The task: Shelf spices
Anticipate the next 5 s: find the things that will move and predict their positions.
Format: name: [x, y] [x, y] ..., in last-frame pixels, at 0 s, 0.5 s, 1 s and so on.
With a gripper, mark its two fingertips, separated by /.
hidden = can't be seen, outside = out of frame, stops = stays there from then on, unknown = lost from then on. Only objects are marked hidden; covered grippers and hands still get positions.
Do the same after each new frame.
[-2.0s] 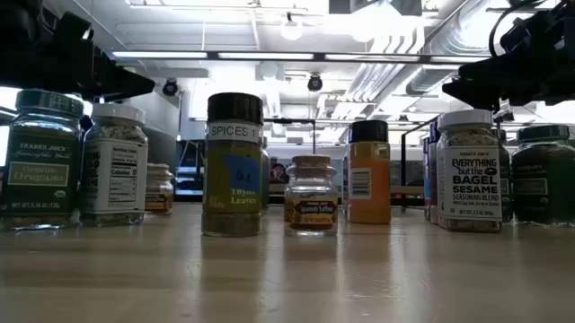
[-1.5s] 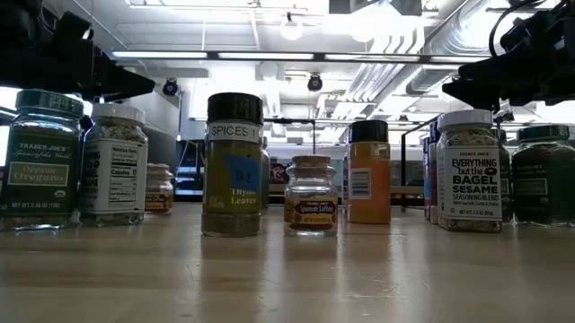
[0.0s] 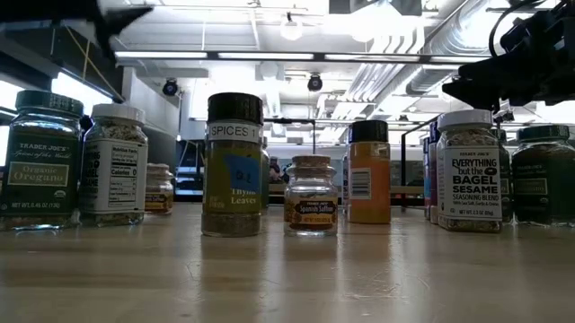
green oregano jar: [252, 175] [252, 175] [252, 175] [252, 173] [253, 170] [254, 166] [282, 112] [286, 110] [273, 149] [274, 159] [273, 161]
robot's left gripper: [159, 3]/outside outside [258, 47]/[250, 33] [257, 131]/[243, 125] [260, 150]/[241, 148] [259, 156]/[248, 151] [290, 83]/[291, 72] [282, 104]/[286, 98] [277, 145]/[276, 144] [278, 151]/[277, 150] [274, 153]/[274, 152]

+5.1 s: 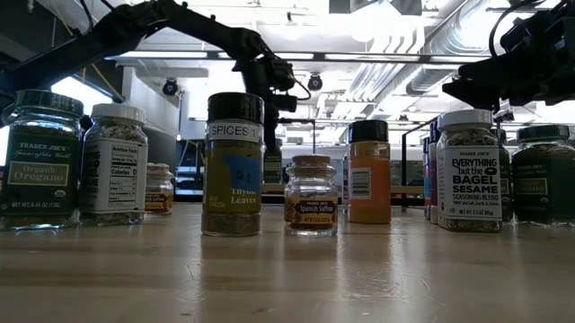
green oregano jar: [43, 161] [43, 161] [43, 161] [43, 161] [43, 161] [43, 161] [42, 161] [41, 161] [4, 7] [262, 59] [267, 134]
robot's left gripper: [275, 153]/[275, 152] [270, 139]/[271, 137] [283, 55]/[282, 39] [165, 6]/outside [24, 25]/outside [25, 94]/outside [52, 137]/[40, 125] [44, 138]/[39, 132] outside [258, 57]/[263, 40] [271, 130]/[269, 129]

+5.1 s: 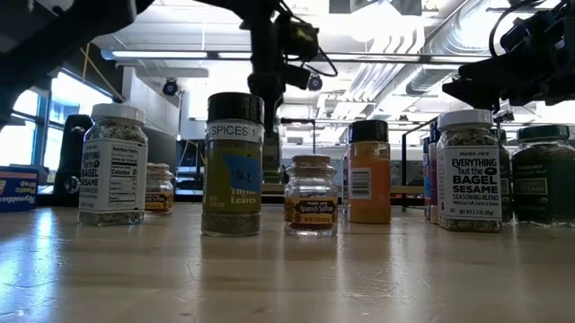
robot's left gripper: [272, 133]/[270, 132] [271, 133]/[271, 134] [274, 131]/[273, 134] [279, 127]/[278, 130] [279, 132]/[279, 131] [274, 146]/[275, 146] [268, 145]/[268, 145] [252, 141]/[252, 141] [302, 80]/[302, 80] outside outside
robot's right gripper: [458, 73]/[443, 88] [458, 73]/[443, 88] [458, 73]/[443, 88] [458, 73]/[443, 88] [458, 73]/[443, 88] [458, 73]/[443, 88] [458, 73]/[443, 88] [458, 73]/[443, 88] [458, 73]/[443, 88] [450, 90]/[440, 83] outside/[458, 7]

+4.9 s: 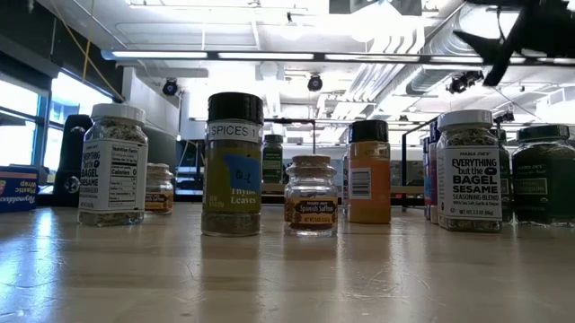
green oregano jar: [488, 176] [488, 176] [488, 176] [488, 176] [486, 176] [486, 147] [407, 157] [328, 167] [265, 175] stops
robot's left gripper: outside outside outside outside [183, 1]/[183, 1] outside outside outside outside outside [279, 93]/[274, 75]
robot's right gripper: outside/[454, 27] [438, 8]/[446, 30] [497, 30]/[482, 62] [505, 119]/[491, 132] [480, 146]/[468, 155] [478, 109]/[471, 115] [299, 45]/[304, 57] [259, 147]/[264, 152] [267, 141]/[270, 149] [334, 46]/[334, 61] [413, 24]/[421, 47]

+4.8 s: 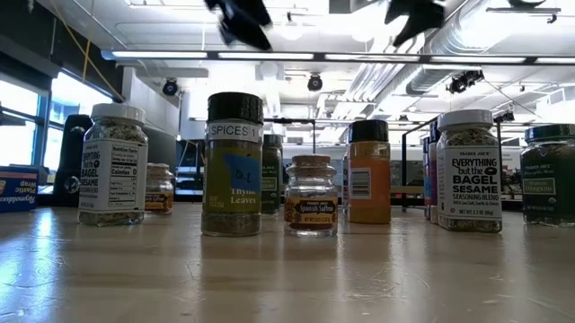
green oregano jar: [265, 175] [265, 175] [265, 173] [266, 159] [267, 143] [267, 149] [267, 155] stops
robot's left gripper: [271, 51]/[270, 27] [271, 132]/[266, 125] [268, 151]/[264, 150] [275, 119]/[275, 117] [271, 126]/[271, 125] [272, 132]/[272, 135] [272, 130]/[270, 135] [266, 111]/[264, 110] [273, 148]/[273, 148] [276, 148]/[276, 148] [277, 145]/[277, 145]
robot's right gripper: [387, 26]/[395, 46] [425, 23]/[431, 46] [415, 29]/[426, 47] stops

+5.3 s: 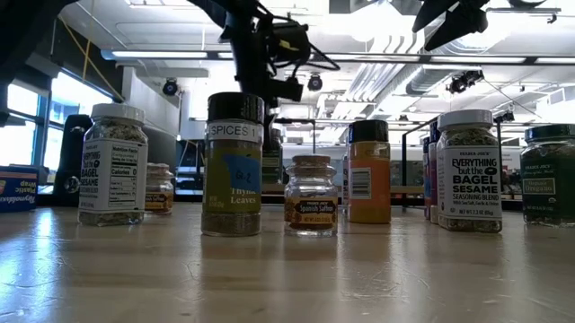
robot's left gripper: [269, 153]/[269, 153] [271, 154]/[271, 154] [269, 154]/[269, 154] [280, 158]/[280, 158] [287, 155]/[287, 155] [251, 32]/[251, 32] [209, 4]/[209, 4] [207, 1]/[207, 1] outside [205, 6]/[205, 6] [209, 17]/[209, 17]
robot's right gripper: [412, 32]/[424, 49] [412, 32]/[424, 49] [412, 32]/[424, 49] [412, 32]/[424, 50] [412, 32]/[425, 50] [359, 53]/[366, 67] [301, 134]/[303, 136] [284, 158]/[286, 160] [285, 159]/[287, 162] [336, 74]/[337, 77] [506, 21]/[502, 31]

